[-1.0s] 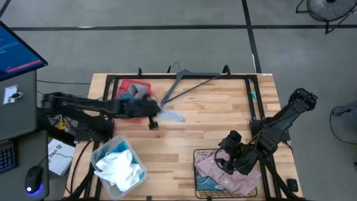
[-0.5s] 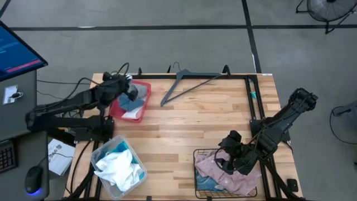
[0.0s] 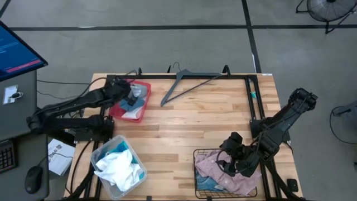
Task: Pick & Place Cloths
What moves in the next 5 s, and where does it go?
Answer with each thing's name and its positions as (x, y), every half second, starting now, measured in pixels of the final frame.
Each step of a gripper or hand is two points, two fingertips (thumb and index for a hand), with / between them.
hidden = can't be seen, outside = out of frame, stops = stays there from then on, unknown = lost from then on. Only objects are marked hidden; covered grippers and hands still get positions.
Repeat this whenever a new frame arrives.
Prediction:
robot's left gripper: (127, 87)/(127, 87) (133, 98)/(135, 99) (135, 94)/(142, 100) (134, 78)/(135, 80) (137, 99)/(137, 99) (136, 107)/(136, 107) (133, 110)/(133, 110) (126, 117)/(126, 117) (126, 117)/(126, 117) (138, 125)/(138, 125) (139, 126)/(139, 126)
robot's right gripper: (215, 161)/(219, 147) (215, 161)/(219, 147) (215, 160)/(219, 146) (206, 147)/(213, 136) (213, 119)/(214, 103) (236, 112)/(233, 99) (238, 118)/(234, 105) (228, 120)/(226, 108) (226, 121)/(224, 112) stops

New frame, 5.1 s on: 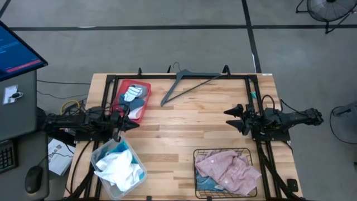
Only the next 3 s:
human hand: outside outside (7, 190)/(21, 176) (21, 184)/(29, 170) stops

